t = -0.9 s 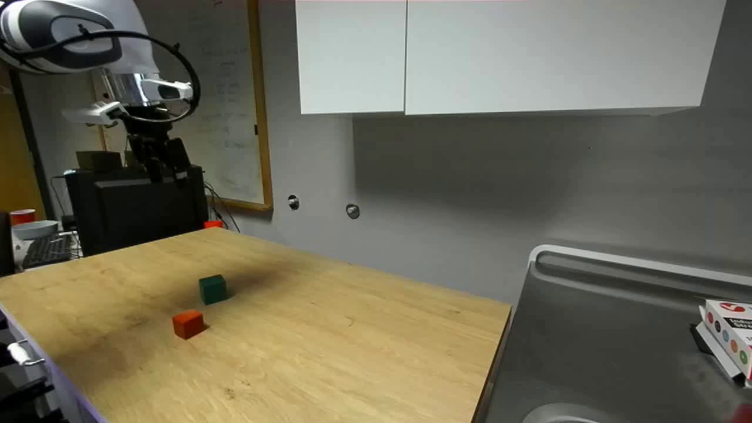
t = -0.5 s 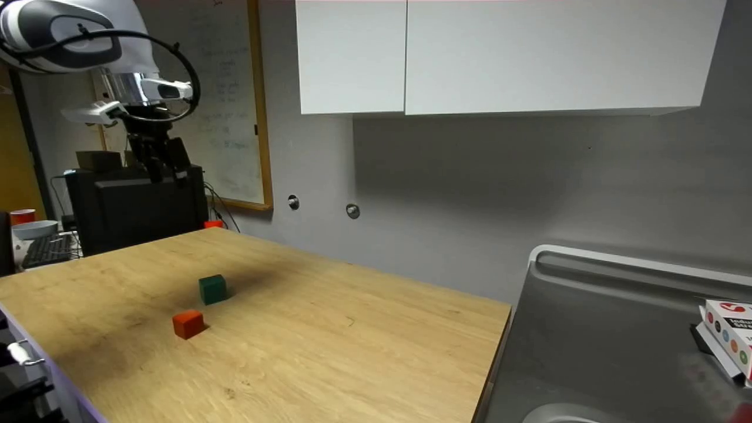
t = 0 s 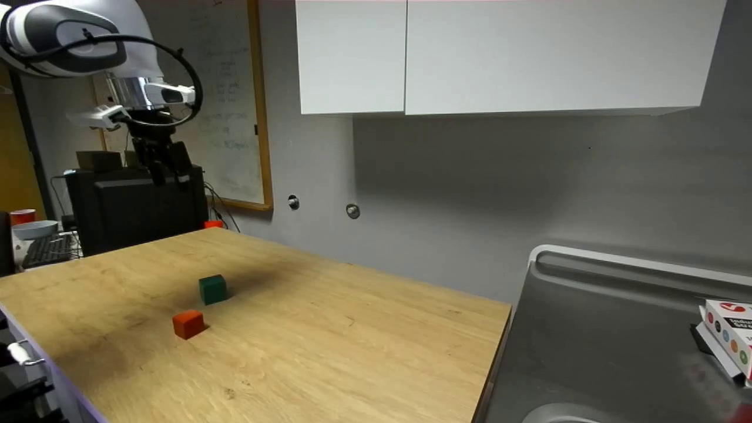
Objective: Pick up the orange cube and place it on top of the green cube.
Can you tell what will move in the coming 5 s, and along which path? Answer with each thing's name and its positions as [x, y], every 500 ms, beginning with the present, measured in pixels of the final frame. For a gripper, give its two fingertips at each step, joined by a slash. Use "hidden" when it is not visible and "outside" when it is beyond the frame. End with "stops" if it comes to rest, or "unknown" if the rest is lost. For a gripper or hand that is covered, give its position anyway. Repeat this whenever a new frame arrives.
orange cube: [188, 324] [188, 324] [188, 324] [188, 324] [188, 324] [191, 325] [205, 301] [216, 270] [213, 261] [213, 266] [214, 271]
gripper: [185, 192]/[162, 186] [210, 231]/[193, 220] [207, 275]/[198, 255] [188, 316]/[188, 290] [180, 339]/[183, 312] [179, 338]/[181, 325] [194, 315]/[194, 303] [210, 280]/[208, 272] [207, 267]/[203, 260] [208, 274]/[204, 268] [208, 280]/[203, 273]

